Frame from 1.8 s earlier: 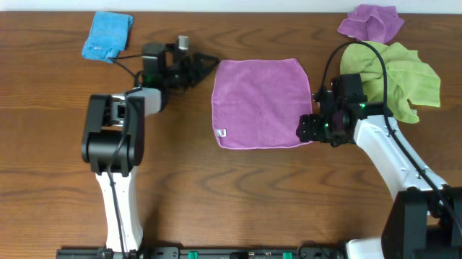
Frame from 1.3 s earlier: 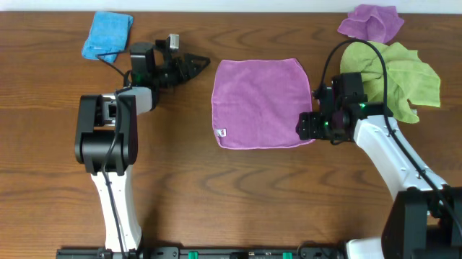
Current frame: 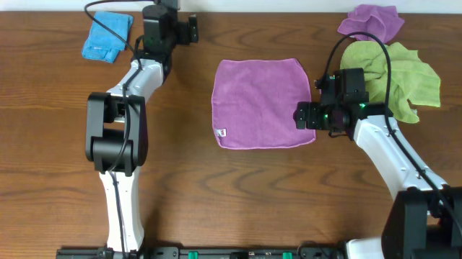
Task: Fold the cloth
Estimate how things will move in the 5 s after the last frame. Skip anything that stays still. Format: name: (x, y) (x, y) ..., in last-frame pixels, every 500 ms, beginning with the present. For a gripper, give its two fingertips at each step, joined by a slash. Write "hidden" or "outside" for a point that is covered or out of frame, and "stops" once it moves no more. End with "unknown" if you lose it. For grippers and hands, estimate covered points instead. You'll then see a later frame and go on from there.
purple cloth with white tag: (262, 104) (262, 104) (262, 104) (262, 104) (262, 104) (262, 104) (262, 104) (262, 104) (260, 95) (259, 87) (257, 81)
robot's left gripper: (167, 16)/(197, 19) (175, 55)/(206, 60) (179, 98)/(211, 101) (193, 129)/(221, 126) (203, 138)/(229, 133) (211, 144)/(234, 138) (218, 143)/(229, 139) (226, 137)/(226, 136) (215, 114)/(215, 113) (211, 93)/(211, 93) (218, 65)/(219, 65)
robot's right gripper: (295, 115)/(323, 117) (295, 121)/(323, 123) (306, 127)/(333, 131) (314, 129)/(337, 132) (306, 138)/(325, 141) (305, 138)/(321, 141) (305, 143)/(316, 145) (310, 140)/(310, 140) (306, 125)/(306, 125) (306, 101)/(306, 101) (305, 83)/(305, 83)

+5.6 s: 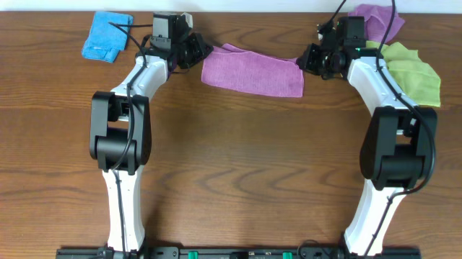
purple cloth with white tag: (253, 73) (254, 73) (254, 73) (254, 73) (254, 73) (254, 73) (254, 73) (254, 73) (254, 73) (252, 78) (248, 86)
robot's left gripper: (212, 49)/(212, 49) (214, 59)/(215, 59) (212, 58)/(213, 58) (207, 62)/(218, 57) (204, 59)/(220, 55) (198, 57)/(217, 56) (217, 63)/(218, 63) (215, 58)/(216, 58) (220, 66)/(221, 66) (217, 78)/(218, 78) (213, 90)/(214, 90)
robot's right gripper: (297, 63)/(297, 63) (299, 78)/(299, 78) (301, 79)/(301, 79) (293, 81)/(309, 87) (294, 75)/(313, 82) (295, 72)/(312, 76) (290, 78)/(290, 78) (293, 80)/(293, 80) (292, 88)/(292, 88) (290, 90)/(290, 90) (283, 94)/(283, 94)

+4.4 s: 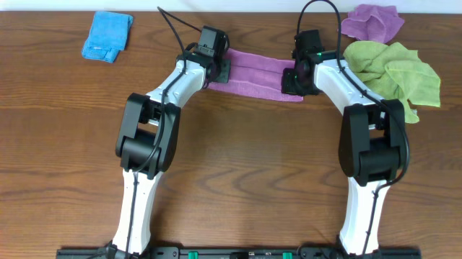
purple cloth with white tag: (253, 76) (248, 86) stops
robot's left gripper: (219, 74)/(219, 74) (213, 90)/(214, 90) (207, 90)/(207, 90) (203, 74)/(204, 74) (189, 90)/(206, 86) (195, 95)/(212, 90) (197, 94)/(213, 88) (199, 93)/(214, 88) (200, 93)/(214, 89) (203, 92)/(210, 89) (207, 85)/(208, 84)
robot's right gripper: (291, 89)/(291, 89) (283, 93)/(283, 93) (287, 95)/(287, 95) (288, 87)/(300, 88) (293, 87)/(307, 89) (286, 90)/(299, 93) (287, 88)/(299, 91) (287, 90)/(300, 93) (286, 94)/(298, 97) (290, 95)/(290, 95) (285, 93)/(285, 93)

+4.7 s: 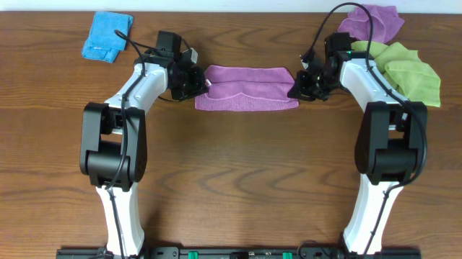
robot's left gripper: (207, 90)/(207, 90) (205, 77)/(206, 77) (205, 51)/(205, 51) (204, 67)/(204, 67) (202, 71)/(202, 71) (194, 74)/(207, 68) (202, 71)/(203, 71) (206, 73)/(206, 73) (204, 74)/(205, 74) (207, 83)/(208, 83) (207, 86)/(207, 86)
robot's right gripper: (289, 95)/(289, 95) (284, 82)/(284, 82) (287, 60)/(287, 60) (292, 74)/(292, 74) (294, 78)/(294, 78) (287, 79)/(305, 86) (300, 82)/(300, 82) (302, 71)/(302, 71) (295, 70)/(295, 70) (296, 76)/(296, 76) (296, 72)/(320, 76)

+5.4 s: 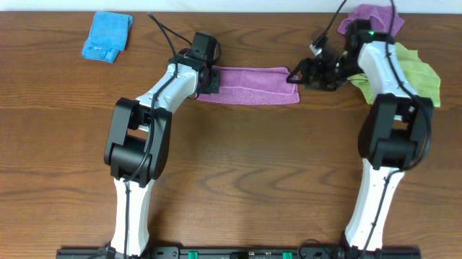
purple cloth with white tag: (248, 86) (248, 86) (247, 85) (254, 86) (261, 88) (259, 86) (249, 85) (243, 86) (241, 86) (238, 85) (238, 84)
robot's left gripper: (207, 86)/(207, 86) (207, 86)/(207, 86) (207, 86)/(207, 86) (214, 90)/(215, 90) (219, 57)/(220, 57) (155, 38)/(155, 38) (131, 41)/(132, 41) (109, 47)/(113, 46) stops
robot's right gripper: (287, 81)/(304, 87) (285, 85)/(300, 91) (283, 86)/(285, 87) (295, 86)/(295, 86) (307, 86)/(307, 86) (297, 79)/(297, 79) (271, 72)/(271, 72) (254, 71)/(254, 71) (243, 77)/(243, 77) (234, 81)/(234, 81) (224, 87)/(231, 84)

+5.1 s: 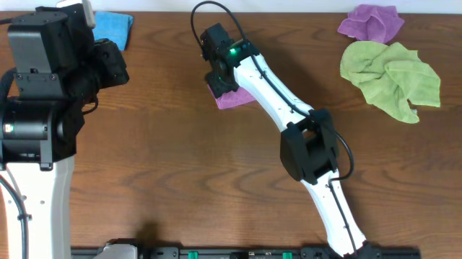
purple cloth with white tag: (238, 83) (238, 83) (238, 83) (238, 83) (238, 83) (239, 83) (237, 70) (221, 52) (160, 20) (116, 5) (103, 8)
robot's left gripper: (108, 50)/(115, 48) (93, 49)/(101, 46) (140, 55)/(158, 49) (192, 73)/(215, 62) (204, 87)/(223, 71) (219, 97)/(242, 82) (228, 90)/(228, 89) (214, 37)/(214, 36) outside outside outside
robot's right gripper: (214, 90)/(231, 82) (210, 94)/(232, 83) (258, 57)/(288, 45) (291, 55)/(323, 48) (297, 54)/(329, 47) stops

